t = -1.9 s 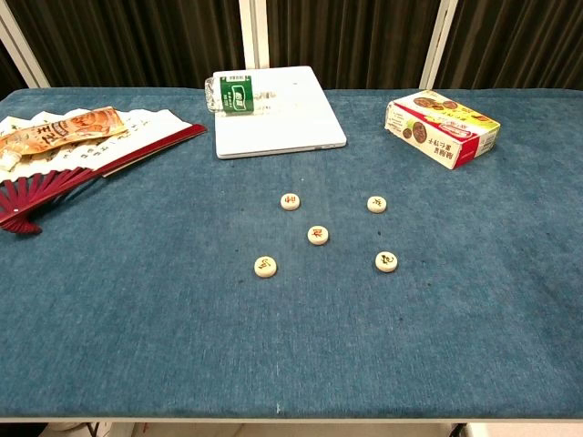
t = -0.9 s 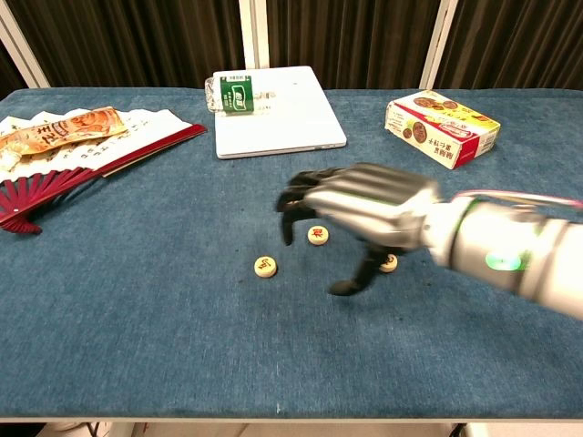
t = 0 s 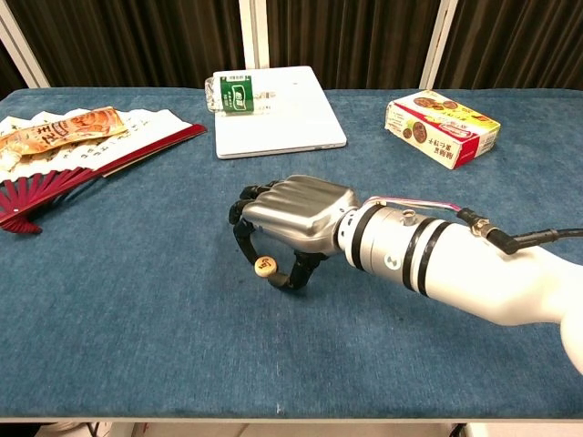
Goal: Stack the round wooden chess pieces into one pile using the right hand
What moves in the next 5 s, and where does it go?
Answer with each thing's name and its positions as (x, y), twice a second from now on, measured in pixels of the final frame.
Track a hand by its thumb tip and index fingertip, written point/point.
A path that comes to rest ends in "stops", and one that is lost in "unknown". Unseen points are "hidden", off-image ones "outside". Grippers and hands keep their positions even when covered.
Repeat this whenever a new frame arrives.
round wooden chess piece with black character: (265, 267) (292, 226) (313, 227) (319, 229) stops
round wooden chess piece with black character: hidden (386, 261) (386, 261) (386, 261) (386, 261) (386, 261) (386, 261) (385, 260) (372, 233) (344, 210) (322, 219)
right robot hand: (271, 278)/(255, 262) (297, 237)/(282, 220) (318, 238)/(304, 221) (323, 239)/(310, 224) (324, 240)/(308, 223) (369, 243)/(342, 212) (399, 259)/(370, 224) (394, 270)/(373, 246) (378, 244)/(363, 225) (351, 220)/(335, 204) (329, 228)/(313, 213)

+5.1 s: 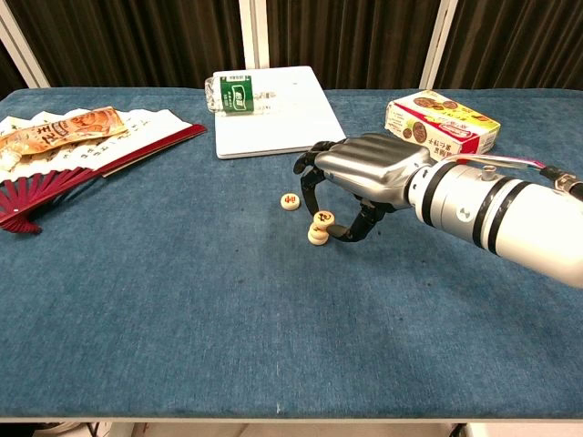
round wooden chess piece with black character: hidden hidden hidden (376, 204) (376, 204) (376, 202) (363, 200) (331, 211) (321, 215) stops
right robot hand: (330, 229)/(314, 214) (326, 232)/(312, 217) (326, 232)/(307, 215) (376, 199)/(355, 172) (392, 213)/(373, 188) (380, 211)/(367, 194) (365, 209)/(355, 194) (335, 221)/(322, 205) (326, 225)/(312, 210) (325, 225)/(308, 210) (320, 188)/(301, 168)

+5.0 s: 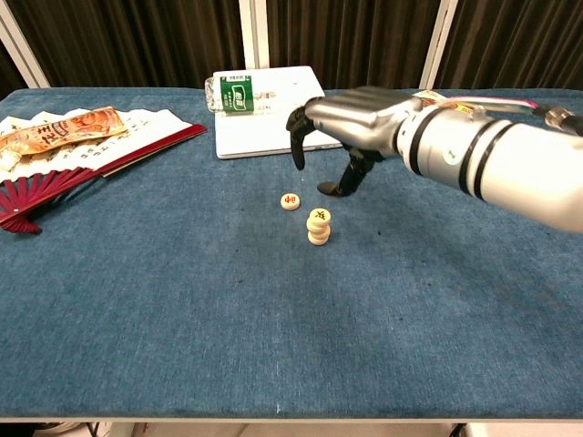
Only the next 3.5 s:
round wooden chess piece with red character: (290, 201) (290, 201) (290, 201) (289, 200) (290, 175) (315, 194) (319, 207) (319, 210)
right robot hand: (320, 188)/(301, 168) (315, 187)/(290, 159) (303, 211)/(280, 186) (293, 210)/(281, 195) (294, 185)/(281, 169) (321, 204)/(306, 188) (325, 218)/(309, 203) (328, 217)/(309, 200)

